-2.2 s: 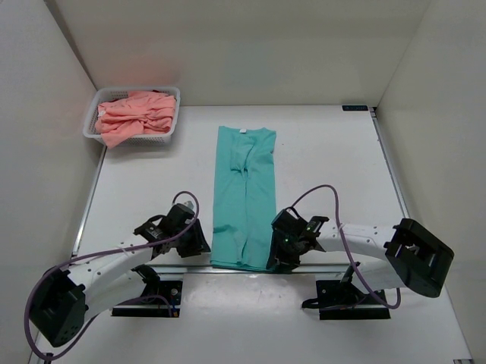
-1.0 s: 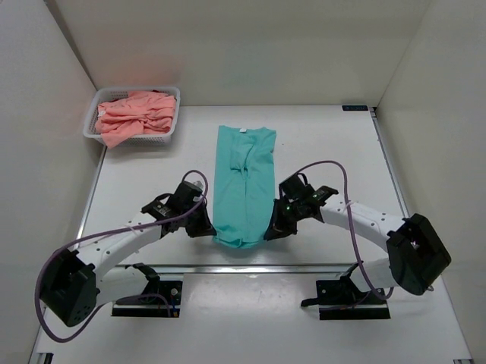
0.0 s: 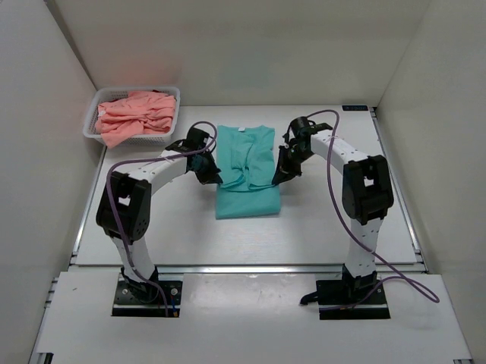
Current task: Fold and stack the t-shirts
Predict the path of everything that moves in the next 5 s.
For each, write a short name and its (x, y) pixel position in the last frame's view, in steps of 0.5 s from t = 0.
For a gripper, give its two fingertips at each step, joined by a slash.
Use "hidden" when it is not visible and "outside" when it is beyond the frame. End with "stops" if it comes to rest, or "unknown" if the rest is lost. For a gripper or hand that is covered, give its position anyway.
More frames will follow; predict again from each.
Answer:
teal t-shirt: (247, 173) (246, 171) (246, 171) (246, 171) (246, 173) (246, 179) (252, 189) (256, 188) (257, 183) (262, 171) (268, 161)
robot's left gripper: (221, 180)/(221, 180) (215, 163)/(222, 158) (208, 181)/(214, 175) (213, 208)/(220, 204) (220, 208)/(225, 206) (220, 210)/(220, 210) (218, 213)/(218, 213) (221, 197)/(221, 197) (226, 171)/(226, 171) (228, 155)/(231, 152) (227, 140)/(231, 134)
robot's right gripper: (273, 184)/(273, 184) (268, 163)/(282, 169) (274, 192)/(291, 197) (270, 204)/(285, 207) (272, 208)/(273, 208) (272, 211)/(272, 211) (277, 219)/(277, 219) (287, 217)/(287, 217) (288, 179)/(288, 179) (286, 152)/(286, 152) (285, 143)/(289, 147)

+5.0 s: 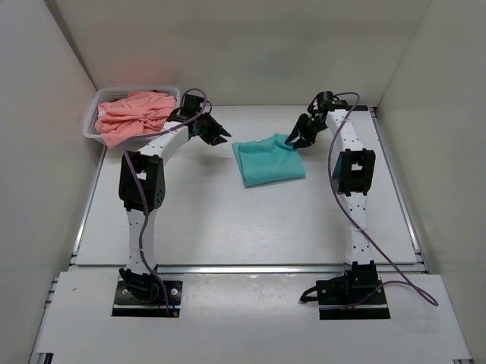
teal t-shirt: (268, 161) (269, 160) (270, 159) (266, 158) (276, 156) (313, 149) (344, 138) (359, 130) stops
robot's left gripper: (227, 140)/(231, 134) (259, 135)/(262, 132) (249, 155)/(251, 153) (245, 154)/(247, 150) (241, 154)/(245, 149) (217, 147)/(221, 143) (218, 164)/(222, 160) (221, 166)/(225, 163) (223, 168)/(226, 165) (197, 174)/(214, 160) (199, 216)/(218, 207)
robot's right gripper: (285, 143)/(289, 147) (283, 126)/(294, 134) (287, 130)/(301, 136) (275, 151)/(289, 154) (282, 157)/(282, 157) (343, 150)/(344, 150) (363, 137)/(364, 137) (375, 130)/(379, 130) (366, 112)/(385, 115) (374, 69)/(405, 75) (319, 188)/(346, 190)

